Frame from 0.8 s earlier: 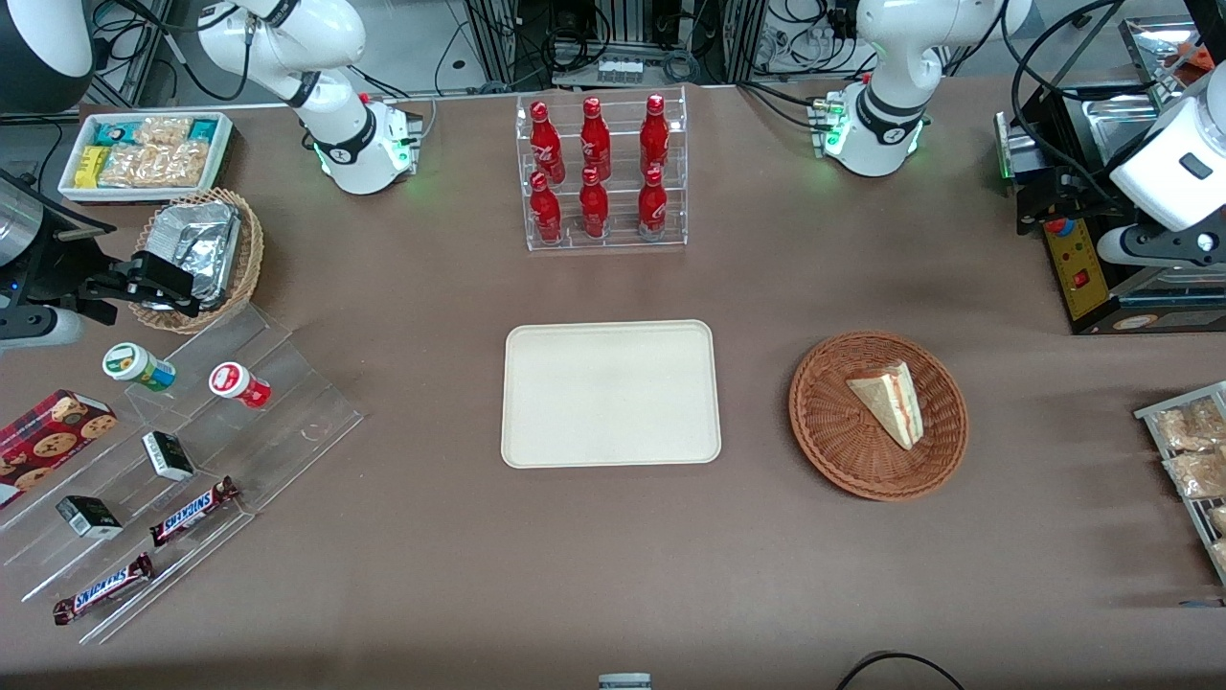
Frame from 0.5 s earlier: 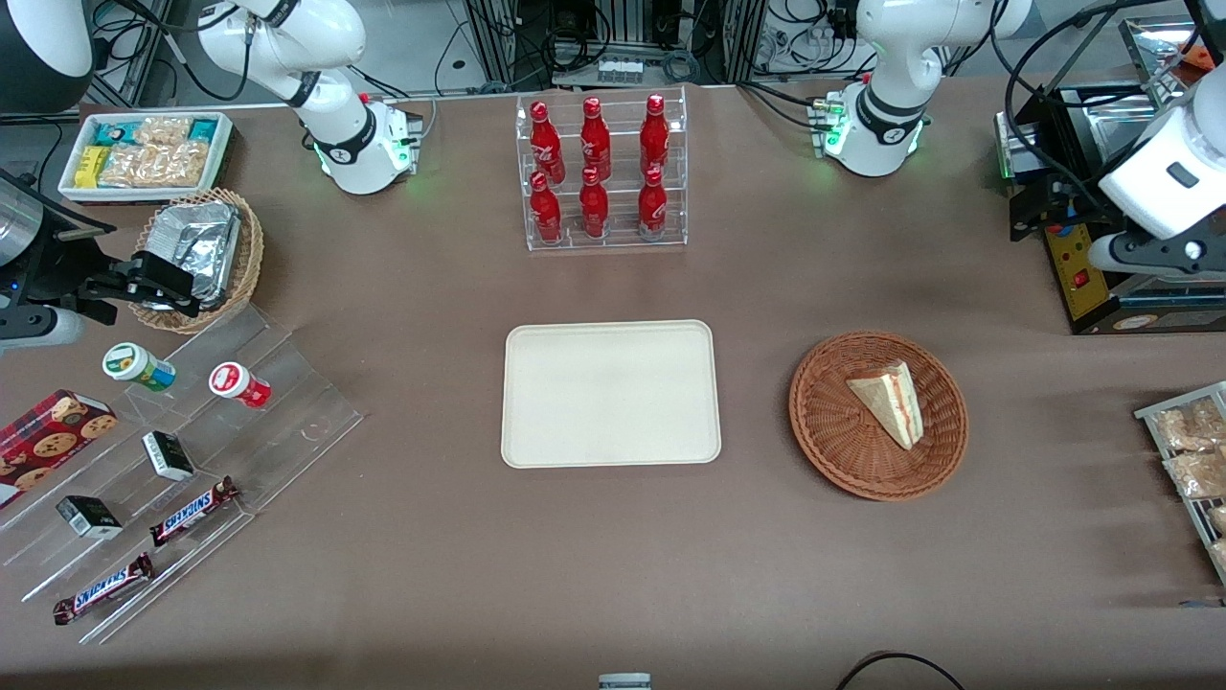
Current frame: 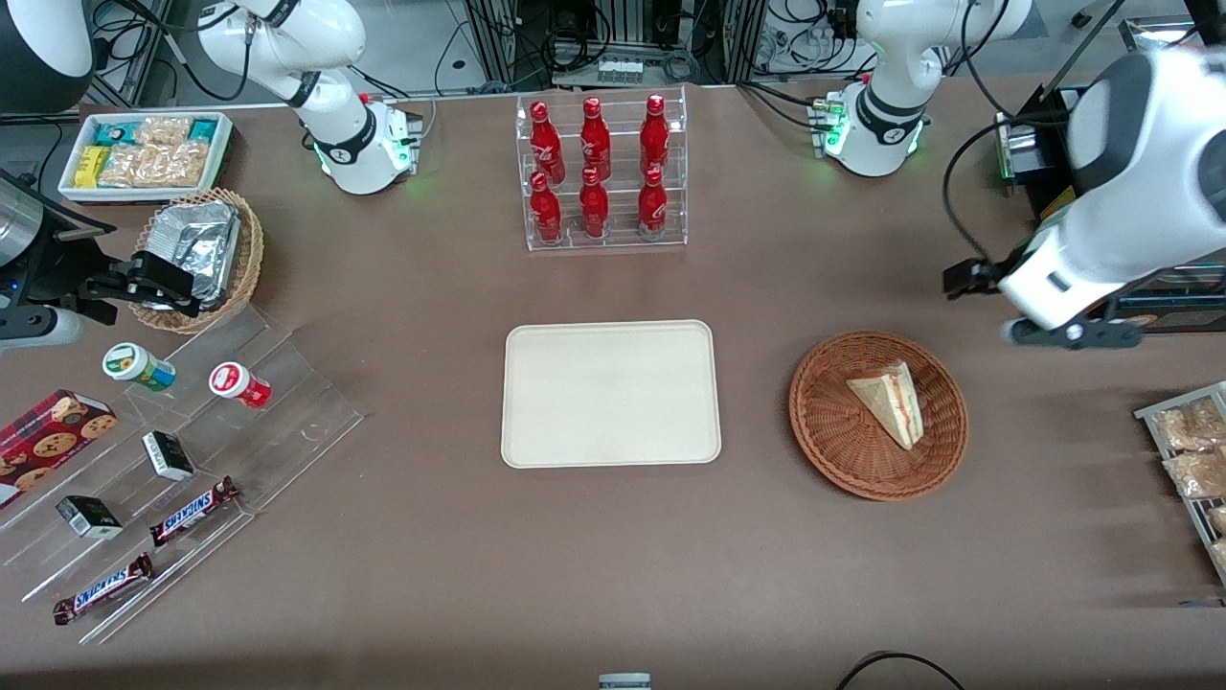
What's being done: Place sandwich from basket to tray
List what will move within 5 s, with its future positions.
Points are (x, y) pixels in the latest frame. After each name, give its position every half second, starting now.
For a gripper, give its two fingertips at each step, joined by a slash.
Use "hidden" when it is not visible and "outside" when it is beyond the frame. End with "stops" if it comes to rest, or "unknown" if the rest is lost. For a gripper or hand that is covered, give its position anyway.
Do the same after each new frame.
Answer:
triangular sandwich: (889, 402) (889, 402) (889, 402) (889, 402) (889, 402) (889, 402) (866, 394) (827, 379) (788, 365) (748, 365) (708, 376)
gripper: (953, 293)/(1023, 294) (913, 340)/(972, 331) (895, 356)/(945, 333) (884, 380)/(930, 355) (875, 395)/(917, 370) (878, 391)/(896, 379) (889, 384)/(899, 377) (906, 347)/(915, 344) (825, 327)/(835, 326) (733, 326)/(743, 327) (692, 347)/(701, 347)

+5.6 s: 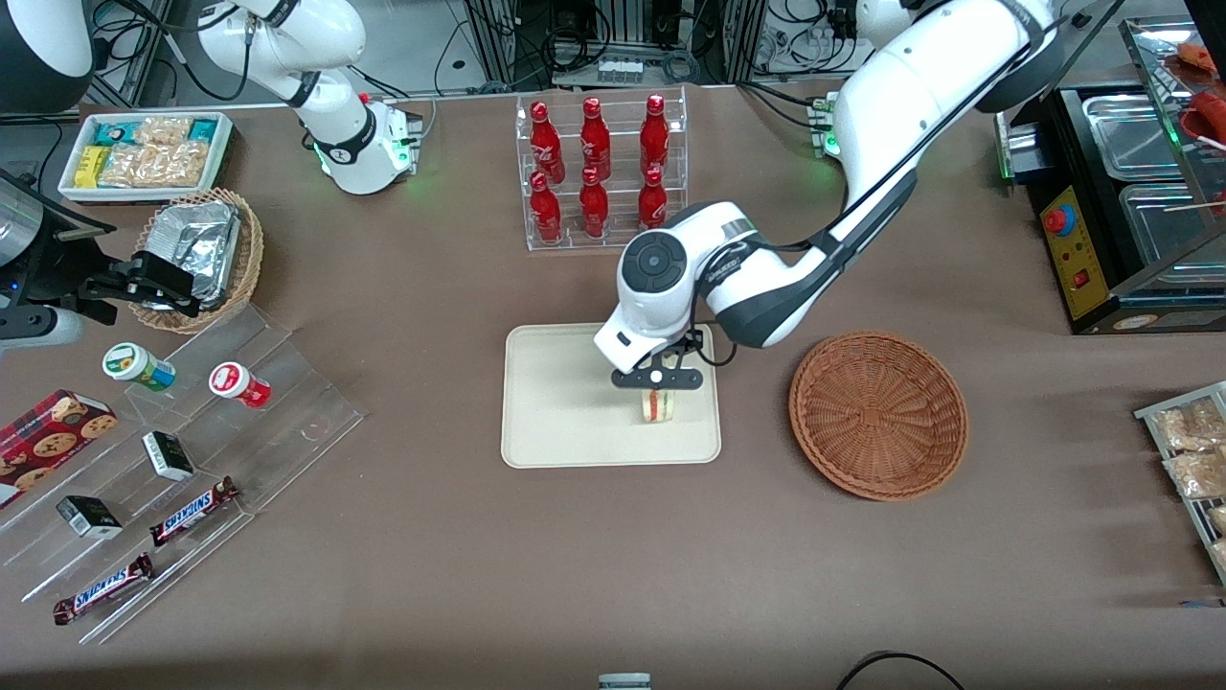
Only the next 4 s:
gripper: (656, 355)/(665, 355) (644, 369)/(652, 370) (646, 379)/(654, 379) (653, 391)/(662, 391) (639, 392)/(675, 391) (631, 389)/(686, 384) (639, 364)/(701, 354) (711, 341)/(781, 331) (883, 300)/(963, 302)

